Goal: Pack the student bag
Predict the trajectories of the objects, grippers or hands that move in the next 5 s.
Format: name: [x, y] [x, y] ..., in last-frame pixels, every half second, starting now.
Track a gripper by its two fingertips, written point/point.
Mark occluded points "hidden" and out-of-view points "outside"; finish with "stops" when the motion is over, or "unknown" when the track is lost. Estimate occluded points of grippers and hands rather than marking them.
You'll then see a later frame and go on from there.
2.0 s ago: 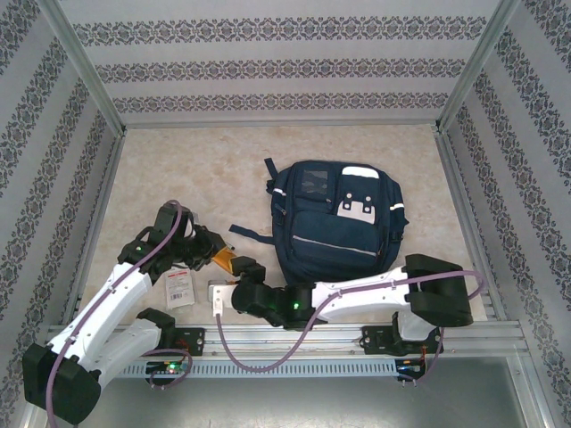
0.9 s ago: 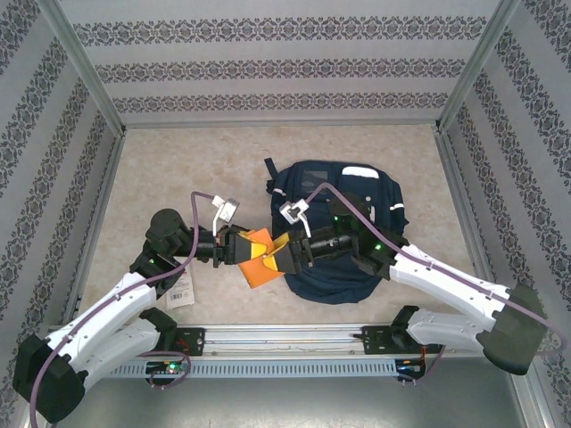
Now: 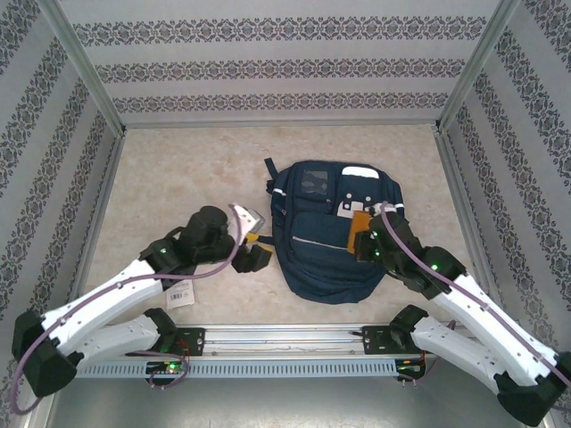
navy blue backpack: [336, 229] [336, 229] [336, 229] [335, 222] [333, 214] [328, 219] [326, 225] [325, 224] [320, 220] [315, 217] [313, 215]
orange notepad: [360, 233] [393, 236] [392, 239] [361, 242] [326, 249] [332, 235] [338, 214] hidden hidden hidden hidden
robot's left gripper: [259, 237]/[272, 252] [291, 235]/[298, 258] [305, 235]/[305, 261] [319, 225]/[319, 225] [307, 194]/[307, 194] [306, 190]/[306, 190] [318, 194]/[319, 194] [323, 186]/[323, 186] [323, 185]/[323, 185] [325, 189]/[325, 190] [312, 183]/[312, 183]
robot's right gripper: [357, 238]/[358, 238] [390, 243]/[391, 244] [390, 247]/[391, 247] [362, 253]/[363, 253] [316, 253]/[317, 254] [336, 236]/[336, 237] [337, 214]/[337, 215] [315, 196]/[316, 202] [311, 199]/[311, 199] [303, 189]/[304, 190] [303, 184]/[305, 195]

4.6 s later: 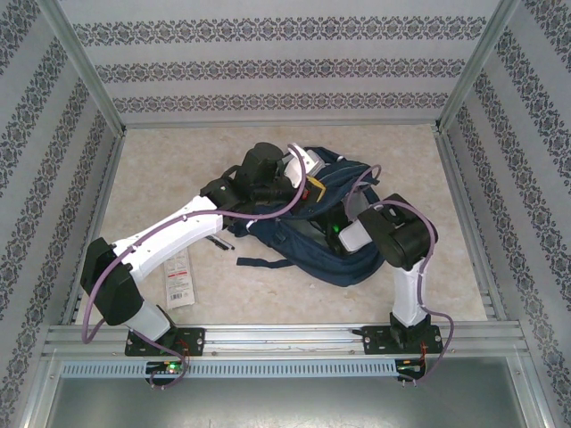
navy blue backpack: [314, 217] [312, 215] [310, 214] [308, 213] [306, 213] stops
flat white stationery packet: [178, 271] [178, 271] [178, 271] [178, 271] [178, 271] [178, 271] [178, 271] [178, 270] [178, 270] [178, 269] [216, 239]
robot's left gripper: [324, 189]/[324, 190] [310, 181]/[310, 182] [304, 189]/[305, 190] [297, 203]/[297, 204] [235, 188]/[251, 192] [168, 263]/[176, 258] [166, 284]/[166, 284] [167, 285]/[167, 285] [167, 285]/[167, 285] [166, 284]/[166, 283] [163, 243]/[173, 227]
robot's right gripper: [302, 185]/[302, 189] [306, 186]/[308, 199] [321, 199]/[327, 210] [352, 230]/[361, 238] [325, 241]/[338, 242] [218, 273]/[231, 272] [188, 271]/[200, 271] [179, 270]/[189, 271] [187, 276]/[199, 277] [177, 282]/[178, 282] [199, 267]/[199, 267]

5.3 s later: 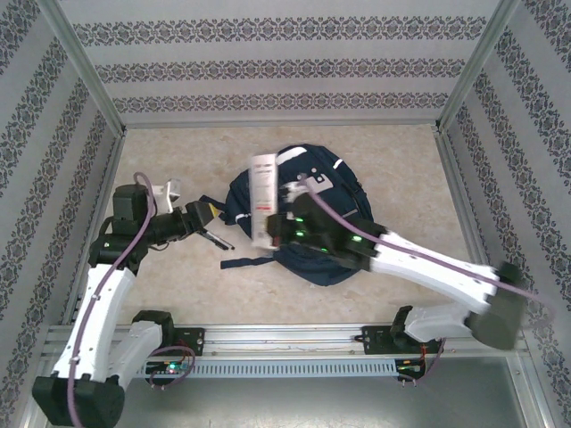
flat white stationery packet: [264, 202] [311, 212] [359, 222] [406, 233] [397, 231] [355, 219] [306, 234] [306, 216] [304, 215] [301, 218] [299, 220]
robot's left gripper: [205, 219]/[216, 213] [279, 226]/[296, 240] [307, 222]/[319, 245] [311, 226]/[324, 256] [312, 238]/[312, 238] [306, 191]/[306, 191] [299, 177]/[299, 177] [307, 178]/[307, 178] stops
robot's right gripper: [266, 224]/[266, 224] [385, 238]/[385, 238] [397, 255]/[397, 255] [399, 257]/[399, 257] [397, 258]/[397, 258] [360, 232]/[360, 232] [339, 247]/[339, 247] [348, 228]/[348, 228] [328, 217]/[328, 217] [306, 226]/[320, 211] [330, 223]/[344, 231]

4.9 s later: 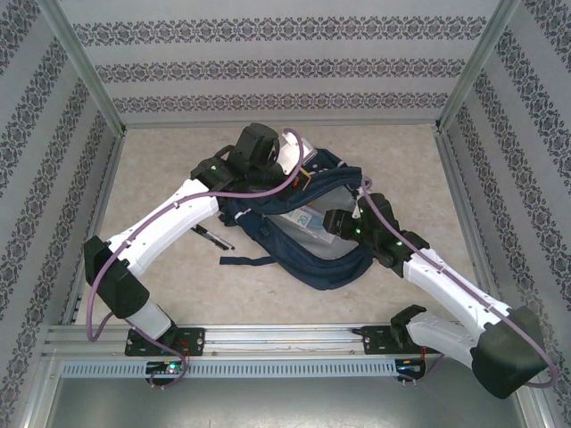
flat white stationery packet: [299, 220] [299, 220] [297, 217] [292, 215] [290, 216] [288, 217] [287, 217] hidden hidden hidden hidden
robot's left gripper: [308, 178]/[309, 178] [309, 179]/[309, 179] [313, 183]/[313, 183] [312, 183]/[312, 183] [311, 182]/[311, 182] [311, 184]/[311, 184] [308, 188]/[308, 188] [304, 203]/[304, 203] [272, 186]/[290, 197] [238, 215]/[259, 218] [268, 224]/[284, 227]
robot's right gripper: [326, 217]/[341, 221] [334, 234]/[344, 246] [315, 229]/[319, 234] [311, 211]/[319, 220] [315, 230]/[326, 238] [293, 231]/[297, 234] [296, 227]/[303, 234] [329, 249]/[338, 254] [323, 249]/[335, 249] [302, 257]/[317, 255] [338, 253]/[347, 254]

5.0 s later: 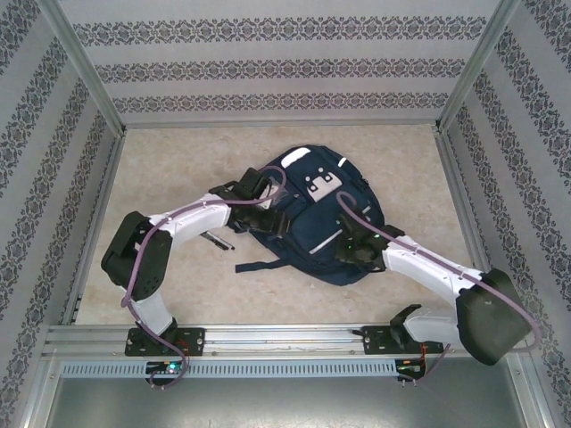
navy blue backpack: [313, 214] [323, 212] [324, 212] [324, 212] [324, 212] [324, 212] [325, 212] [328, 212] [329, 210] [328, 207] [326, 205]
robot's left gripper: [268, 225]/[284, 228] [288, 225]/[305, 229] [257, 205]/[273, 204] [260, 209]/[275, 208] [261, 210]/[275, 209] [261, 212]/[275, 211] [255, 212]/[268, 210] [254, 212]/[267, 210] [261, 197]/[272, 196] [267, 167]/[284, 164] [260, 215]/[278, 210]
robot's right gripper: [339, 252]/[348, 254] [349, 238]/[361, 242] [295, 245]/[305, 251] [283, 239]/[293, 248] [281, 240]/[288, 250] [296, 247]/[297, 250] [313, 252]/[313, 253] [336, 263]/[336, 263] [349, 262]/[349, 262] [312, 250]/[312, 250] [302, 252]/[302, 252]

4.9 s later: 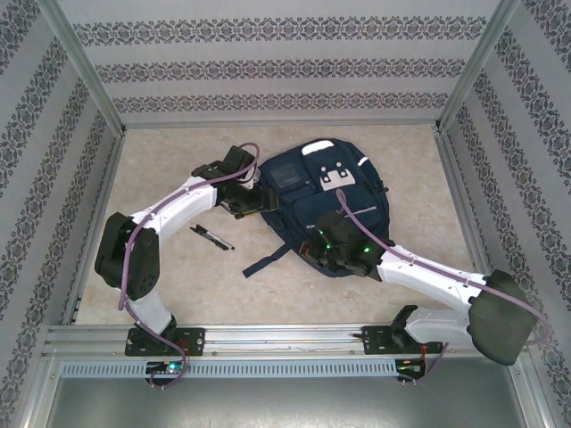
navy blue backpack: [327, 205] [326, 205] [324, 206] [323, 206] [321, 206] [319, 206] stops
robot's left gripper: [255, 213]/[273, 208] [286, 241]/[302, 233] [284, 224]/[298, 217] [289, 229]/[303, 219] [298, 224]/[298, 223] [295, 222]/[296, 221] [287, 217]/[289, 216] stops
robot's right gripper: [303, 252]/[303, 252] [302, 253]/[302, 253] [301, 253]/[301, 253] [297, 253]/[297, 253] [314, 255]/[314, 255] [340, 255]/[341, 255] [348, 260]/[353, 263] [301, 251]/[316, 256] [290, 247]/[304, 255] [309, 253]/[310, 253] [328, 253]/[330, 254]

